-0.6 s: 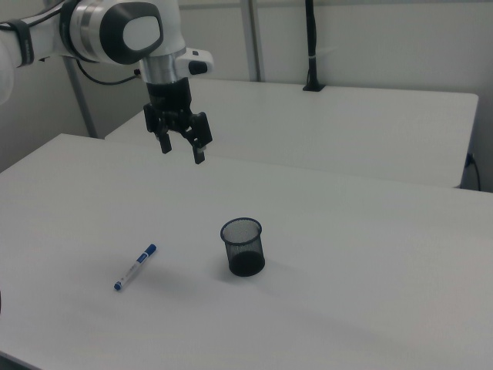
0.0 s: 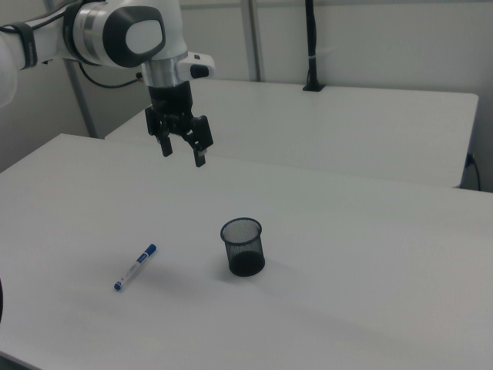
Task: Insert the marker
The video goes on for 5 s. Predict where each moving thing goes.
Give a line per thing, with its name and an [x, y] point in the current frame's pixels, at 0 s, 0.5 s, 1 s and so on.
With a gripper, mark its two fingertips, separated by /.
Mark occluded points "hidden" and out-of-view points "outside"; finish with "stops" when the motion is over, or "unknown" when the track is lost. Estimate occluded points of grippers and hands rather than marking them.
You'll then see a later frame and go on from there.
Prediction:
blue and white marker: [136, 267] [136, 267] [136, 267] [136, 267] [136, 267] [136, 267] [136, 267] [144, 247] [156, 220] [168, 192] [200, 189]
gripper: [200, 165]/[170, 155] [191, 176]/[160, 168] [167, 205]/[133, 201] [157, 236]/[127, 233] [155, 251]/[133, 249] [152, 253]/[139, 252] [152, 255]/[141, 254] [150, 254]/[145, 254] [155, 229]/[149, 229] [176, 179]/[171, 179] [235, 144]/[229, 143]

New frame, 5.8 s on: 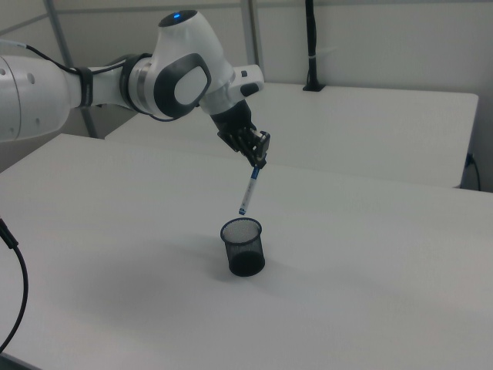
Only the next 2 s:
blue and white marker: [250, 187] [248, 201] [247, 217] [247, 237] [247, 239]
gripper: [262, 166]/[257, 164] [257, 181]/[251, 179] [256, 193]/[250, 191] [260, 196]/[246, 192] [241, 181]/[216, 173]

